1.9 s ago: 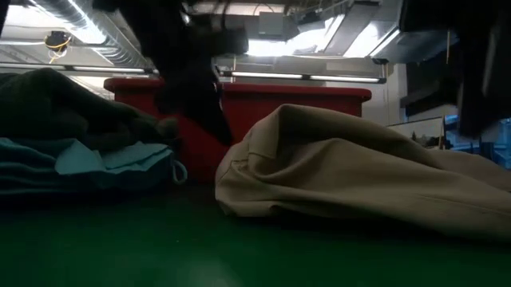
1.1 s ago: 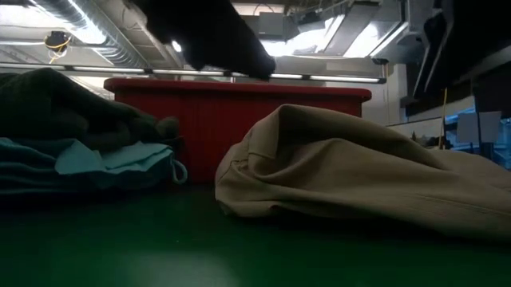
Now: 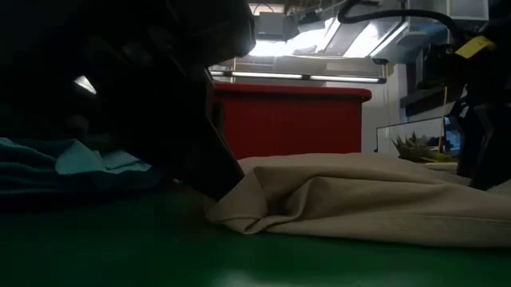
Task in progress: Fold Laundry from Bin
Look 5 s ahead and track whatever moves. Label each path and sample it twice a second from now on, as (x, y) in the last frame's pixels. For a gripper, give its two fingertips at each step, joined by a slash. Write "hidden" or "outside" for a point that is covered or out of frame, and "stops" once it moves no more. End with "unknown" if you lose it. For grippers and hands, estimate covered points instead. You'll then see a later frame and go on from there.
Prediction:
folded khaki shorts: (363, 199) (360, 194) (359, 193) (359, 193) (359, 193) (359, 193) (359, 193) (359, 193) (355, 193) (343, 195) (327, 198)
left gripper: (225, 209)/(246, 182) (192, 95)/(199, 87) (200, 89)/(207, 81) (219, 111)/(229, 96) (237, 132)/(251, 111) (217, 155)/(238, 143) (217, 156)/(237, 144) (217, 155)/(239, 143) (217, 155)/(240, 142) (212, 151)/(238, 134) (186, 157)/(216, 141)
right gripper: (461, 190)/(476, 193) (459, 137)/(477, 135) (456, 130)/(471, 127) (452, 134)/(463, 132) (449, 139)/(455, 137) (458, 147)/(474, 145) (418, 147)/(434, 158) (406, 166)/(430, 175) (394, 177)/(422, 186) (385, 177)/(413, 187) (382, 177)/(409, 187)

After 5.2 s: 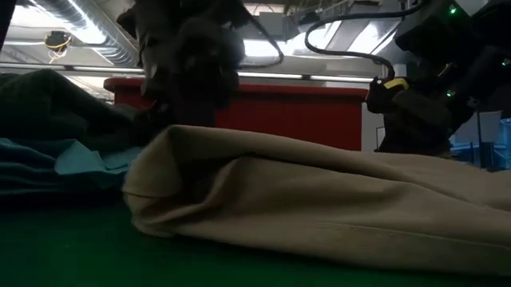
folded khaki shorts: (321, 199) (299, 203) (294, 203) (289, 203) (318, 198) (332, 195) (323, 195) (308, 191) (271, 161) (234, 106) (206, 49)
folded dark green garment: (73, 114) (73, 116) (73, 116) (73, 116) (74, 116) (75, 116) (75, 116) (75, 115) (72, 111) (69, 99) (75, 111)
left gripper: (172, 163)/(204, 151) (176, 179)/(208, 169) (182, 179)/(208, 170) (188, 179)/(208, 171) (195, 173)/(207, 169) (200, 169)/(207, 166) (202, 166)/(209, 163) (203, 151)/(209, 148) (194, 83)/(200, 79) (172, 16)/(178, 12) outside
right gripper: (382, 177)/(407, 187) (385, 175)/(406, 185) (386, 173)/(402, 183) (387, 171)/(399, 180) (392, 169)/(401, 176) (394, 165)/(400, 172) (390, 160)/(397, 166) (378, 146)/(384, 152) (333, 93)/(337, 99) (310, 36)/(314, 41) outside

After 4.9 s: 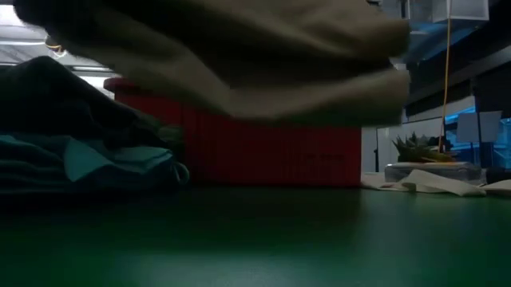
folded khaki shorts: (228, 49) (120, 48) (79, 60) (70, 73) (70, 83) (71, 80) (71, 81) (72, 83) (72, 83) (72, 83) (73, 96)
folded dark green garment: (75, 110) (77, 114) (78, 119) (79, 127) (80, 129) (80, 126) (80, 127) (80, 128) (80, 128) (80, 128) (80, 136)
left gripper: outside outside outside outside (12, 69)/(23, 65) (14, 69)/(30, 61) (18, 62)/(37, 52) (22, 56)/(43, 42) (20, 47)/(35, 38) (18, 38)/(24, 35) (9, 61)/(12, 57)
right gripper: outside outside (156, 8)/(158, 14) (139, 61)/(141, 65) (144, 84)/(148, 90) (149, 77)/(157, 86) (156, 62)/(168, 77) (162, 48)/(178, 67) (137, 33)/(153, 55) (105, 18)/(120, 43) (104, 50)/(115, 67)

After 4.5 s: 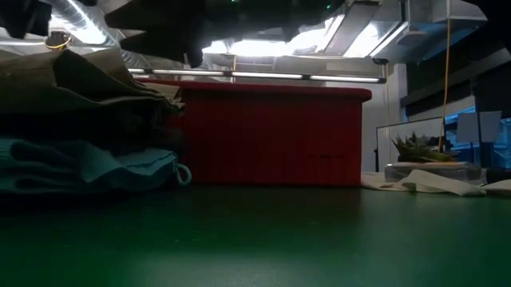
folded khaki shorts: (72, 83) (73, 96) (75, 110) (78, 116) (81, 114) (78, 108) (74, 103) (70, 97) (64, 84) (72, 104) (72, 104)
folded dark green garment: (80, 128) (80, 136) (81, 143) (82, 150) (85, 150) (84, 145) (83, 141) (81, 136) (78, 126) (81, 140) (81, 140)
folded teal garment: (86, 168) (86, 171) (86, 175) (88, 178) (90, 178) (89, 175) (89, 172) (88, 170) (86, 163) (88, 171) (88, 171)
left gripper: (18, 38)/(24, 35) (9, 61)/(12, 57) (0, 84)/(0, 80) (0, 92)/(0, 88) (0, 96)/(0, 92) (7, 97)/(9, 93) (13, 98)/(19, 94) (20, 100)/(28, 96) (32, 100)/(40, 96) (12, 92)/(20, 88) (34, 78)/(38, 77)
right gripper: (105, 18)/(120, 43) (104, 50)/(115, 67) (103, 83)/(110, 91) (124, 99)/(129, 105) (139, 107)/(144, 113) (141, 111)/(145, 117) (142, 114)/(147, 121) (144, 118)/(148, 124) (145, 136)/(150, 142) (141, 105)/(145, 110) (128, 65)/(131, 69)

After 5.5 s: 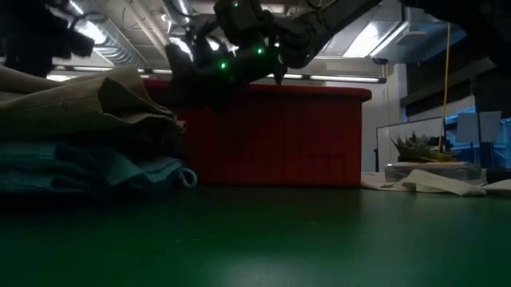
folded khaki shorts: (72, 104) (77, 104) (78, 99) (80, 102) (80, 104) (80, 104) (80, 108) (81, 127) (82, 137) (82, 132) (83, 126)
folded dark green garment: (81, 140) (85, 142) (86, 138) (88, 142) (88, 143) (88, 143) (88, 146) (88, 158) (88, 165) (88, 163) (88, 160)
folded teal garment: (88, 171) (90, 169) (91, 166) (92, 169) (92, 170) (92, 170) (92, 171) (92, 180) stops
left gripper: (36, 97)/(42, 94) (73, 122)/(79, 119) (89, 134)/(96, 131) (89, 126)/(95, 123) (71, 102)/(77, 99) (65, 78)/(70, 77) outside outside outside outside outside
right gripper: (144, 97)/(148, 102) (152, 146)/(156, 151) (155, 157)/(159, 162) (159, 141)/(164, 146) (152, 109)/(157, 114) (126, 79)/(130, 84) (83, 67)/(89, 76) (73, 99)/(82, 107) (80, 110)/(90, 118) (110, 88)/(118, 99) (140, 67)/(147, 79)

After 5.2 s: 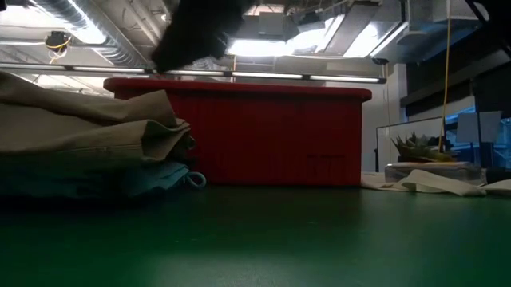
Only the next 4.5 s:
folded khaki shorts: (83, 124) (83, 124) (83, 124) (83, 121) (83, 116) (94, 116) (123, 120) (152, 124) stops
folded dark green garment: (88, 159) (88, 159) (88, 159) (88, 158) (88, 154) (95, 154) (113, 155) (132, 156) stops
folded teal garment: (92, 180) (92, 180) (92, 180) (92, 179) (92, 176) (100, 176) (117, 176) (134, 177) stops
left gripper: outside outside outside outside (0, 132)/(8, 120) outside outside (48, 116)/(68, 96) (122, 96)/(138, 76) (180, 80)/(195, 61)
right gripper: (152, 59)/(158, 72) (223, 110)/(227, 111) (265, 121)/(269, 121) (290, 125)/(295, 126) (293, 128)/(297, 129) (287, 127)/(293, 129) (284, 133)/(292, 135) (281, 140)/(291, 142) (281, 150)/(292, 152) (281, 158)/(292, 159)

